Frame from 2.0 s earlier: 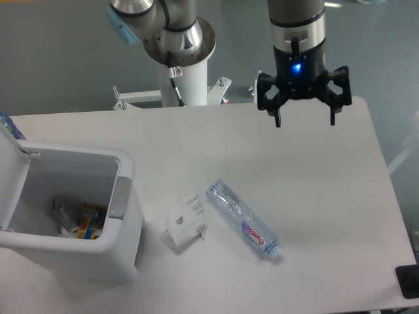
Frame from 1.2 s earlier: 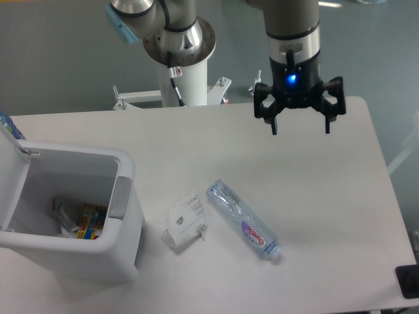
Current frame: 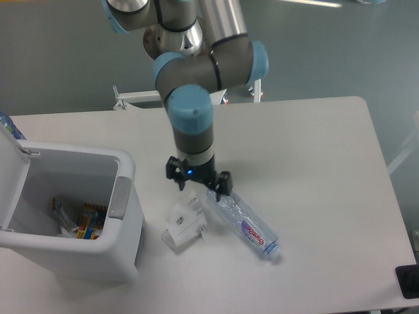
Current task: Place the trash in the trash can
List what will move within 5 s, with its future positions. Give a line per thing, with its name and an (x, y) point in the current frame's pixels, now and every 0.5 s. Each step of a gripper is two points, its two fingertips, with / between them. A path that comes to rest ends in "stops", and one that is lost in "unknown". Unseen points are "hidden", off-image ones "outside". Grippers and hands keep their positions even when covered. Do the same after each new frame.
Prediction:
white plastic wrapper: (185, 221) (185, 221) (185, 221) (191, 229) (188, 231) (185, 215) (181, 200) (87, 190) (76, 210) (88, 224) (88, 224)
gripper: (220, 208)/(186, 199) (198, 220)/(166, 209) (192, 226)/(170, 219) (185, 224)/(180, 223) (202, 240)/(202, 240) (245, 248)/(245, 248) (195, 191)/(195, 191) (77, 177)/(77, 177) (81, 187)/(39, 177) (132, 186)/(73, 179) (256, 205)/(216, 222)

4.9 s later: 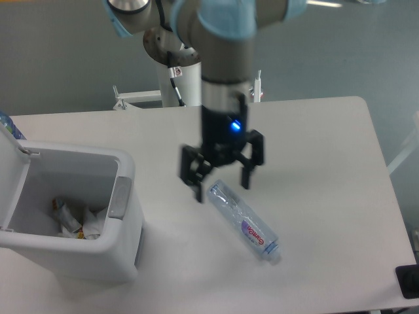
clear plastic water bottle: (244, 220) (244, 220) (244, 220) (244, 220) (244, 220) (244, 220) (244, 220) (244, 219) (245, 218) (254, 224) (257, 237)
gripper: (242, 203)/(198, 216) (279, 209)/(250, 233) (291, 219)/(265, 243) (279, 235)/(253, 258) (277, 237)/(251, 259) (275, 237)/(252, 256) (273, 235)/(250, 254) (272, 235)/(253, 251) (271, 236)/(255, 250) (277, 237)/(259, 252) (298, 274)/(274, 288)

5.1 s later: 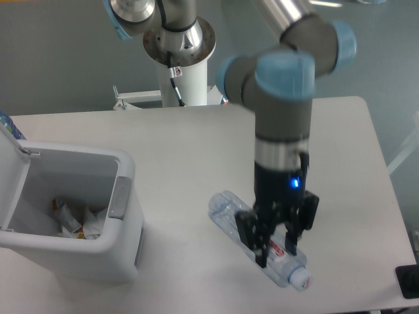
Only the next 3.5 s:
clear plastic water bottle: (257, 239) (210, 206) (100, 201) (58, 224) (89, 215) (83, 210) stops
gripper: (297, 275)/(270, 289) (261, 239)/(220, 244) (130, 247)/(81, 244) (78, 276)/(33, 271) (88, 261)/(24, 252) (157, 240)/(94, 241) (273, 200)/(222, 217) (276, 138)/(228, 143)

